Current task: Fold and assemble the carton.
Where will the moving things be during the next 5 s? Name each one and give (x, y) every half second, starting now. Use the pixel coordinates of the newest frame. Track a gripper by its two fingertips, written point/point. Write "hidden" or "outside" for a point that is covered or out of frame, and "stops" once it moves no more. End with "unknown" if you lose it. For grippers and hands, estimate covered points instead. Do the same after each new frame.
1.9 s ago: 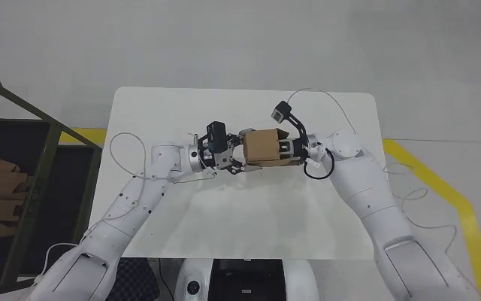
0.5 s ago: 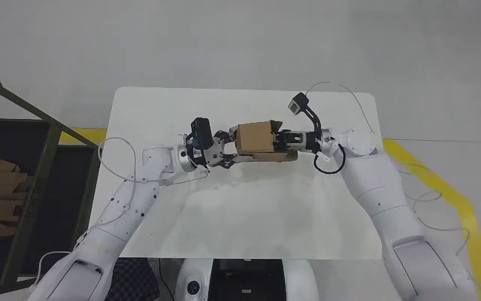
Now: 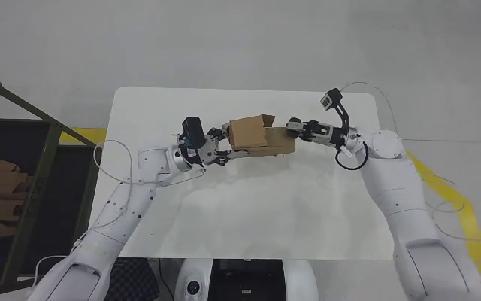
brown cardboard carton: (254, 136) (252, 134) (255, 139) (258, 143) (259, 145) stops
robot's left gripper: (240, 124)/(248, 152) (237, 123)/(246, 150) (243, 128)/(251, 155) (246, 131)/(253, 159) (246, 132)/(253, 160) (247, 135)/(254, 163) (246, 133)/(253, 161) (245, 133)/(252, 161) (247, 133)/(254, 161) stops
robot's right gripper: (286, 125)/(286, 125) (294, 142)/(294, 142) (276, 150)/(276, 150) (268, 148)/(268, 148) (294, 122)/(294, 122) (275, 130)/(275, 130) (266, 136)/(266, 136) (314, 124)/(314, 124) (287, 146)/(287, 146) (287, 150)/(286, 150) (285, 150)/(285, 151)

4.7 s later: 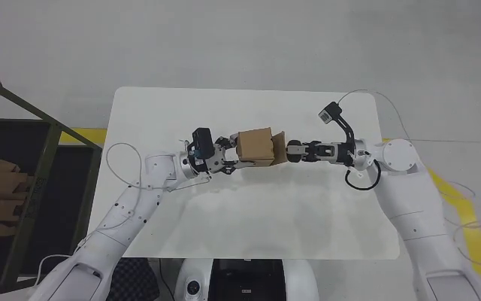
brown cardboard carton: (259, 147) (259, 148) (260, 149) (261, 150) (260, 153) (257, 150) (256, 148) (255, 146) (254, 148) (252, 152) (251, 156)
robot's left gripper: (247, 135)/(254, 163) (248, 136)/(255, 164) (249, 136)/(256, 164) (250, 138)/(257, 166) (251, 140)/(258, 169) (249, 137)/(256, 165) (246, 133)/(254, 161) (247, 134)/(255, 161) (246, 136)/(254, 163) (248, 147)/(254, 174) (244, 134)/(255, 178)
robot's right gripper: (286, 150)/(285, 150) (285, 150)/(284, 151) (282, 149)/(282, 149) (279, 148)/(279, 148) (275, 147)/(275, 147) (271, 151)/(271, 151) (275, 151)/(275, 151) (272, 153)/(272, 153) (283, 144)/(283, 144) (291, 145)/(290, 146) (291, 145)/(290, 146)

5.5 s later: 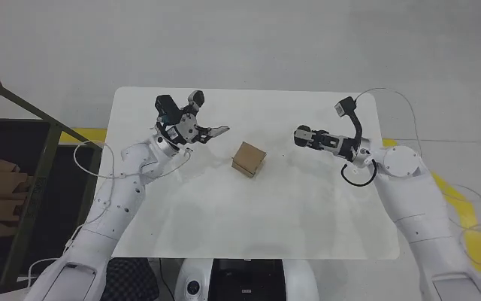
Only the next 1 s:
robot's left gripper: (202, 92)/(229, 129) (158, 82)/(193, 105) (132, 80)/(170, 96)
robot's right gripper: (295, 133)/(294, 134) (325, 111)/(329, 113) (351, 98)/(383, 96)

